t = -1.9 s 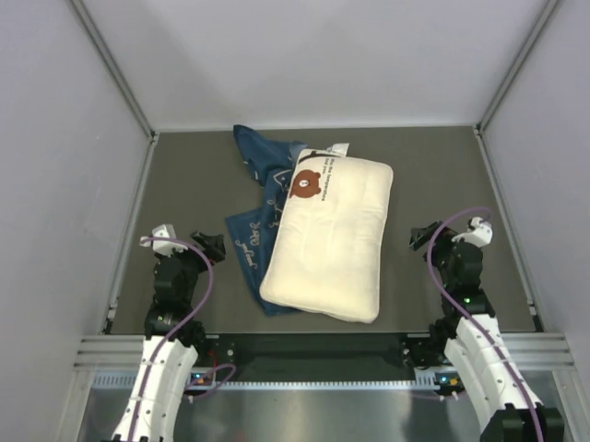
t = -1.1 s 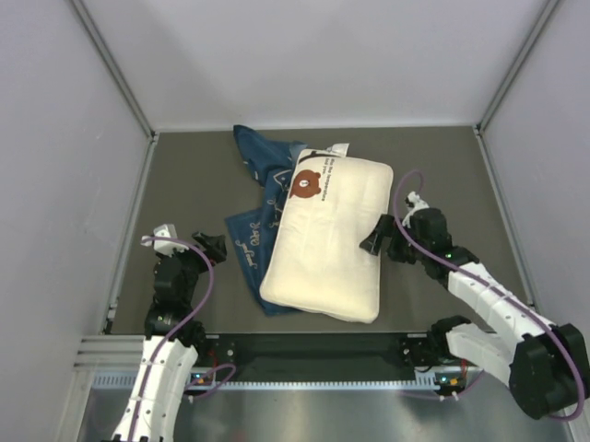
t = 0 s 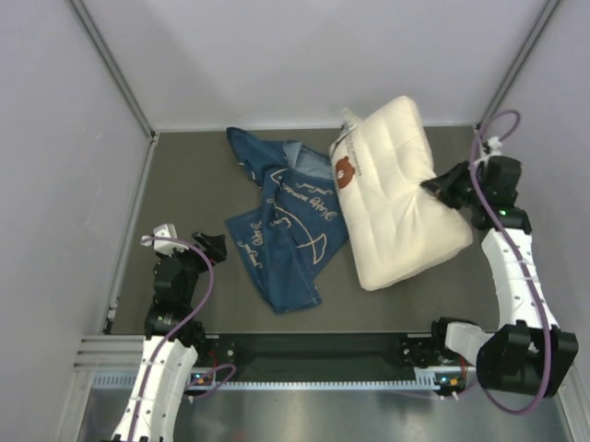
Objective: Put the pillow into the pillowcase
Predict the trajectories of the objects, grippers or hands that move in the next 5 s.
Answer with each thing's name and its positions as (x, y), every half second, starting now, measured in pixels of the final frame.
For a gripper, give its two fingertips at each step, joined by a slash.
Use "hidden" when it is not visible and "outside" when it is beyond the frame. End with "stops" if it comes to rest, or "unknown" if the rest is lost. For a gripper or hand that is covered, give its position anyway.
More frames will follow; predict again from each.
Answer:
cream pillow with bear print: (396, 195) (399, 206) (403, 216) (406, 226) stops
blue embroidered pillowcase: (288, 221) (288, 221) (289, 221) (289, 221) (290, 220) (291, 218) (292, 217) (294, 218) (297, 222) (300, 225) (301, 227)
robot's left gripper: (199, 246)/(223, 235) (205, 251)/(229, 241) (209, 253)/(232, 241) (217, 263)/(236, 247) (216, 256)/(235, 240) (221, 259)/(238, 245) (237, 253)/(247, 246) (232, 235)/(232, 235) (211, 211)/(216, 207) (269, 253)/(286, 256) (295, 288)/(311, 300)
robot's right gripper: (423, 184)/(423, 184) (411, 203)/(438, 217) (332, 188)/(360, 189) (285, 157)/(303, 161) (287, 173)/(288, 173) (311, 162)/(311, 162) (319, 175)/(319, 175) (338, 178)/(338, 178) (373, 185)/(373, 185) (382, 204)/(382, 204) (379, 193)/(379, 193)

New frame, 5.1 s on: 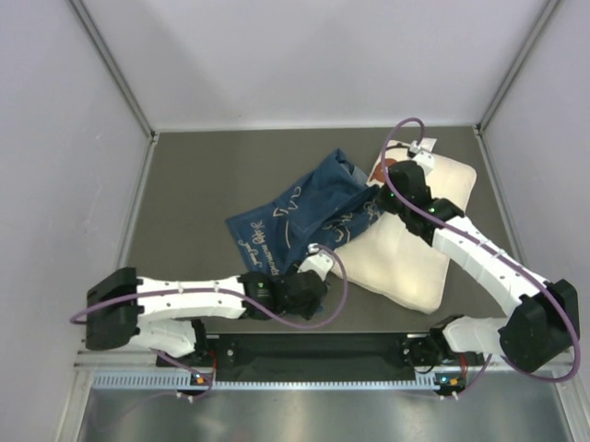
blue embroidered pillowcase: (301, 227) (301, 227) (301, 227) (303, 225) (346, 212) (397, 235) (371, 271) (354, 248) (428, 213) (391, 220) (353, 227)
robot's left gripper: (298, 289)/(315, 302) (300, 293)/(319, 309) (307, 303)/(314, 308) (305, 295)/(305, 295) (268, 252)/(268, 252) (226, 229)/(226, 229) (272, 219)/(272, 219) (239, 195)/(239, 195) (302, 207)/(302, 207) (337, 192)/(337, 192) (217, 173)/(217, 173)
robot's right gripper: (379, 194)/(379, 194) (379, 193)/(379, 193) (378, 194)/(378, 194) (386, 187)/(386, 187) (427, 153)/(427, 153) (509, 141)/(509, 141) (377, 167)/(377, 167) (371, 158)/(371, 158) (513, 108)/(513, 108) (467, 98)/(467, 98) (362, 178)/(364, 179)

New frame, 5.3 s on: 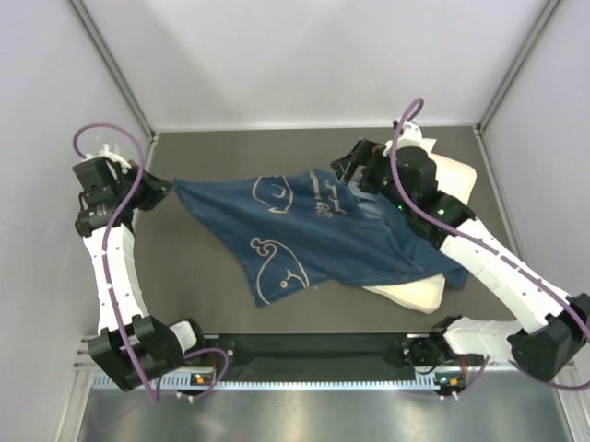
blue embroidered pillowcase: (327, 232) (327, 245) (330, 258) (330, 257) (330, 240) (330, 223) (330, 210) (330, 210) (330, 210) (326, 203) (279, 210)
robot's left gripper: (174, 185)/(174, 185) (133, 210)/(155, 186) (186, 222)/(210, 205) (186, 233)/(211, 217) (192, 229)/(217, 214) (207, 219)/(232, 206) (214, 256)/(241, 243) (228, 279)/(252, 269) (239, 284)/(245, 281) (196, 252)/(196, 252) (138, 251)/(138, 251)
robot's right gripper: (334, 163)/(363, 168) (393, 180)/(420, 192) (375, 191)/(399, 198) (372, 191)/(386, 194) (373, 159)/(373, 159) (421, 134)/(421, 134) (427, 141)/(427, 141) (427, 138)/(427, 138) (425, 140)/(425, 140) (419, 137)/(419, 137) (340, 170)/(340, 170)

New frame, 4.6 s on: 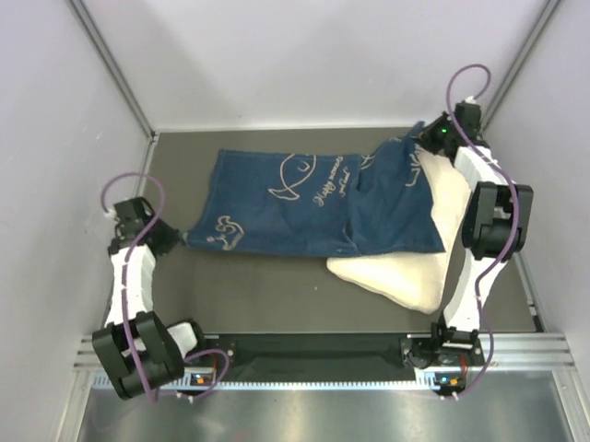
cream pillow with bear print: (406, 227) (406, 227) (406, 227) (406, 227) (406, 227) (431, 227) (470, 227) (451, 184) (414, 150) (399, 144) (398, 144)
blue embroidered pillowcase: (324, 201) (274, 211) (276, 211) (276, 211) (276, 211) (276, 213) stops
robot's left gripper: (179, 239)/(179, 239) (138, 246)/(138, 246) (142, 247)/(152, 231) (205, 225)/(223, 214) (266, 260)/(285, 255) (284, 261)/(303, 259) (284, 259)/(304, 257) (283, 253)/(305, 253) (276, 251)/(299, 250) (281, 243)/(307, 242) (328, 187)/(354, 189)
robot's right gripper: (409, 137)/(409, 137) (338, 178)/(338, 178) (376, 132)/(396, 148) (430, 203)/(456, 221) (426, 250)/(449, 273) (442, 252)/(442, 252) (507, 232)/(507, 232) (492, 180)/(492, 180) (417, 155)/(424, 166) (430, 171)/(458, 195) (381, 157)/(416, 166)

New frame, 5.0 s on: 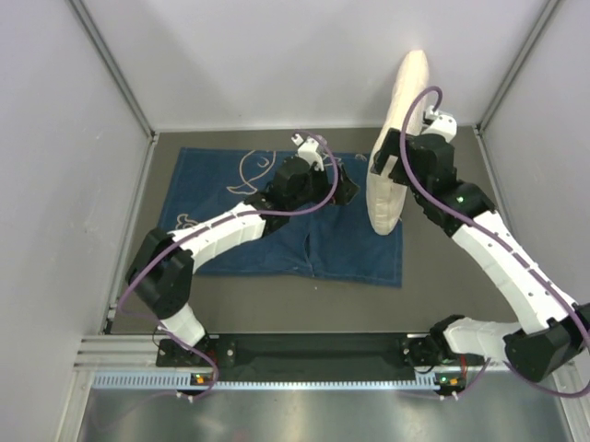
cream pillow with bear print: (398, 144) (398, 144) (408, 147) (409, 145) (413, 153) (430, 193) (446, 232) (412, 202) (402, 208) stops
robot's left gripper: (332, 186)/(358, 189) (353, 194)/(380, 206) (364, 199)/(392, 215) (380, 209)/(410, 226) (391, 207)/(402, 211) (437, 220)/(439, 222) (405, 255)/(407, 255) (359, 223)/(361, 222) (349, 236)/(353, 233) (317, 224)/(339, 215) (232, 208)/(258, 193)
robot's right gripper: (378, 156)/(413, 165) (386, 166)/(398, 169) (414, 151)/(415, 151) (416, 149)/(417, 149) (416, 151)/(417, 151) (456, 149)/(457, 150) (420, 180)/(421, 180) (368, 152)/(369, 152) (358, 137)/(391, 142) (357, 189)/(389, 188) (324, 214)/(355, 203)

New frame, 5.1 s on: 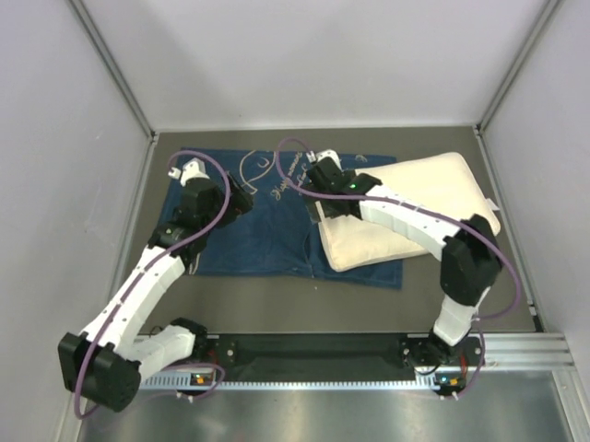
cream pillow with bear print: (406, 211) (409, 210) (411, 205) (412, 204) (412, 206) (410, 206) (408, 204) (396, 204) (391, 212) (396, 214) (399, 215)
robot's left gripper: (225, 212)/(251, 197) (226, 225)/(251, 211) (261, 234)/(287, 231) (283, 237)/(301, 239) (291, 236)/(308, 239) (295, 238)/(299, 239) (292, 224)/(292, 224) (290, 223)/(290, 223) (290, 221)/(290, 221) (292, 212)/(293, 212) (288, 211)/(300, 211)
robot's right gripper: (319, 214)/(348, 203) (335, 220)/(341, 216) (350, 202)/(350, 202) (351, 204)/(351, 204) (351, 204)/(351, 204) (352, 206)/(352, 206) (349, 201)/(349, 201) (329, 195)/(329, 195) (327, 220)/(327, 220) (335, 222)/(335, 222) (345, 225)/(345, 225)

